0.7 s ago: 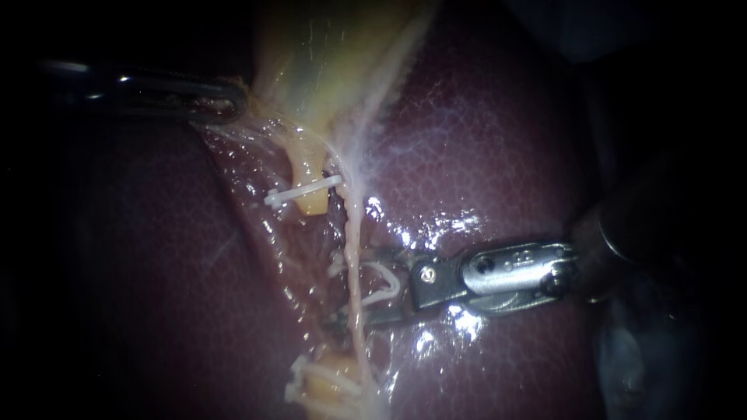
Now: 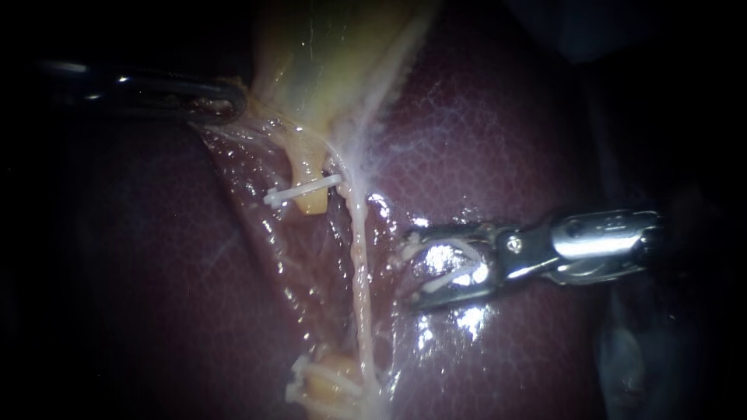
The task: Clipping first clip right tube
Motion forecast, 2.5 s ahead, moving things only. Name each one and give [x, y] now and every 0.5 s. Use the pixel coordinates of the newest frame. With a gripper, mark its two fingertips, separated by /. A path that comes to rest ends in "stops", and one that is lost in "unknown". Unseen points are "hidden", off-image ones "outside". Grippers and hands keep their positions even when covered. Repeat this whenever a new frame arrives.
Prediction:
white surgical clip: [445, 267] [433, 276] [421, 285] [402, 301] [378, 322] [363, 335]
right gripper: [407, 236]/[404, 304] [396, 247]/[393, 311] [384, 258]/[382, 318] [364, 277]/[364, 335] [338, 301]/[342, 359] [322, 315]/[328, 373]

